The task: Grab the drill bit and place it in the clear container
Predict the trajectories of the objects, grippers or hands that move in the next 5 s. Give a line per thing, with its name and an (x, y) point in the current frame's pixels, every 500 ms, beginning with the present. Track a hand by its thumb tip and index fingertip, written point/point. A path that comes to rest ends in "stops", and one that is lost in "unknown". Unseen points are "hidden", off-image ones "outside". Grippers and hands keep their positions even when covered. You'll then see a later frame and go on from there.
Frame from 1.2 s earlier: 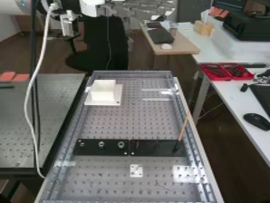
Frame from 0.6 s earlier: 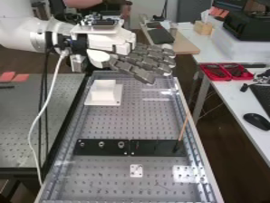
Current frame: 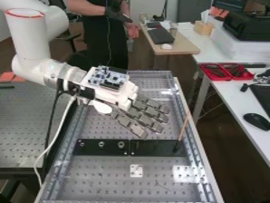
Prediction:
white and grey robot hand: (144, 111)/(168, 111) (148, 124)/(174, 126) (153, 131)/(171, 132) (155, 136)/(164, 133) (156, 138)/(162, 137) (156, 139)/(161, 138) stops
human hand in black glove on the left: (127, 18)/(132, 21) (129, 22)/(135, 25) (132, 26)/(138, 28) (134, 29)/(139, 30) (135, 30)/(140, 31) (135, 30)/(140, 32) (136, 31)/(140, 32) (136, 31)/(139, 32) (136, 31)/(139, 32) (135, 31)/(139, 31) (135, 29)/(138, 30)
bare human hand on the right: (140, 29)/(137, 37) (139, 38)/(138, 48) (138, 40)/(137, 50) (136, 40)/(135, 50) stops

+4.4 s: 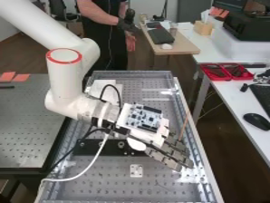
thin dark drill bit: hidden hidden hidden hidden hidden (154, 69) (154, 73) (158, 88) (158, 93) stops
white and grey robot hand: (156, 141)/(160, 140) (156, 140)/(160, 140) (156, 140)/(160, 139) (155, 125)/(160, 124) (154, 87)/(159, 86) (151, 62)/(157, 61) (152, 68)/(157, 67) (156, 81)/(163, 78) (155, 80)/(168, 74) (155, 74)/(172, 67) (152, 74)/(172, 68)
human hand in black glove on the left: (135, 31)/(139, 32) (135, 29)/(139, 30) (134, 28)/(138, 28) (134, 27)/(138, 27) outside outside (136, 12)/(141, 13) (137, 16)/(142, 18) (137, 13)/(143, 15) (132, 7)/(139, 9) (129, 4)/(137, 6)
bare human hand on the right: (135, 40)/(134, 51) (135, 40)/(134, 51) (135, 40)/(134, 51) (135, 41)/(134, 51) outside outside outside (138, 40)/(136, 49) (142, 41)/(140, 49) (152, 39)/(157, 38) (155, 38)/(162, 36)

